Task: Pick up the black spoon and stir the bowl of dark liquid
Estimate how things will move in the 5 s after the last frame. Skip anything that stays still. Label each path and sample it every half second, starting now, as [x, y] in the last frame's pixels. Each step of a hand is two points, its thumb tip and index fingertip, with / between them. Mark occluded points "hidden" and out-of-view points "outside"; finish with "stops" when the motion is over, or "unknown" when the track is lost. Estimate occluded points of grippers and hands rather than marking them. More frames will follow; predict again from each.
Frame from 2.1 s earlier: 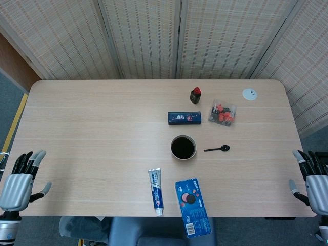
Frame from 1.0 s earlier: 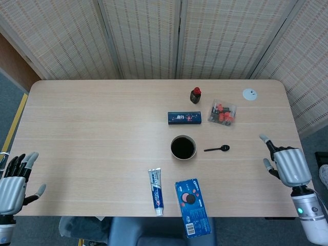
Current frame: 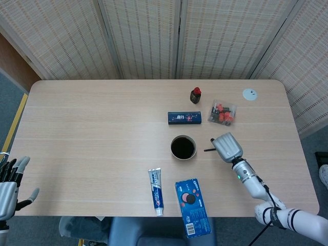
black spoon: [218, 149] [218, 149] [218, 149] [218, 149] [218, 148] [217, 146] [217, 144] [208, 139] [193, 139] [182, 142] [183, 146]
left robot hand: [38, 189]/[29, 157] [36, 189]/[26, 158] [34, 190]/[23, 158] [33, 190]/[22, 159] [32, 191]/[21, 159] stops
right robot hand: [216, 150]/[213, 144] [209, 150]/[207, 146] [206, 152]/[204, 148] [206, 152]/[204, 149] [206, 151]/[204, 148] [206, 150]/[204, 147] [206, 148]/[204, 145] [199, 142]/[197, 138] [184, 140]/[182, 135] [173, 142]/[172, 137] [174, 145]/[173, 141]

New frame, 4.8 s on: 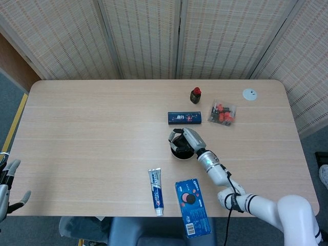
black spoon: [180, 145] [187, 148] [184, 143] [182, 148] [187, 145] [182, 146] [180, 149] [186, 144] [180, 145] [185, 148] [184, 149]
right robot hand: [171, 144]/[170, 140] [179, 147]/[178, 142] [176, 142]/[175, 138] [174, 147]/[173, 144] [180, 143]/[179, 139] [175, 145]/[174, 142] [172, 149]/[171, 145] [179, 141]/[178, 138] [172, 144]/[170, 141] [179, 147]/[178, 144] [181, 150]/[181, 144]

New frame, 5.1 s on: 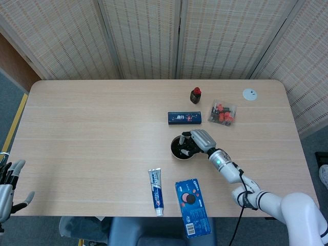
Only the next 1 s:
left robot hand: [33, 192]/[24, 160] [36, 190]/[27, 158] [40, 186]/[33, 154]
right robot hand: [181, 150]/[181, 143] [196, 152]/[190, 123] [254, 146]/[253, 129]

